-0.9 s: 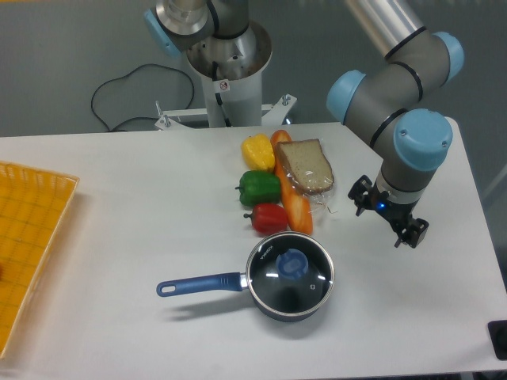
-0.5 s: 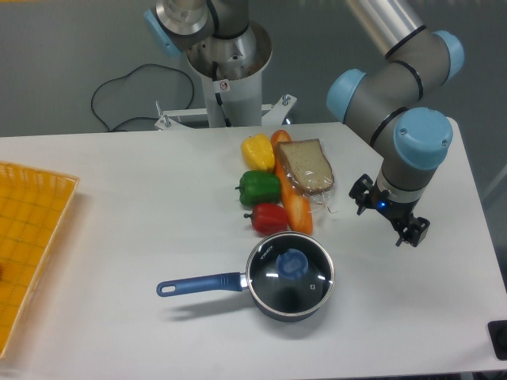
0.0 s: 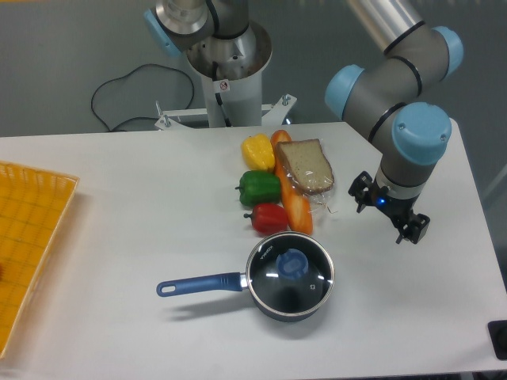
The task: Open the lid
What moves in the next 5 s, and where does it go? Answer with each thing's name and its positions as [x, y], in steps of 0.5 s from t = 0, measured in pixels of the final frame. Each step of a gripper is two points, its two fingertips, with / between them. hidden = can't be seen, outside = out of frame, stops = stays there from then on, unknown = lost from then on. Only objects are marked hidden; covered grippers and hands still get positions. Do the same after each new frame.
gripper: [402, 240]/[364, 212] [399, 232]/[362, 204] [385, 229]/[349, 200] [349, 239]/[308, 217] [327, 242]/[285, 225] [318, 247]/[275, 233] [319, 256]/[275, 246] [319, 262]/[274, 252] [319, 268]/[274, 260] [317, 271]/[272, 263] [314, 271]/[271, 263]

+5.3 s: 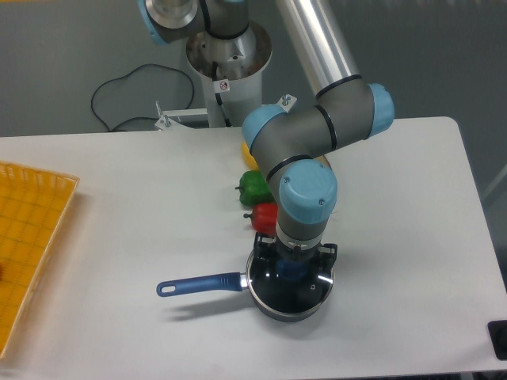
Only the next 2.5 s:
glass lid with blue knob: [290, 273] [290, 273] [289, 272] [291, 267] [295, 259] [297, 254]
gripper: [312, 270]/[272, 263] [309, 269]/[273, 263] [305, 269]/[277, 264] [304, 266]/[278, 262] [307, 255]/[280, 250] [316, 243]/[289, 236]

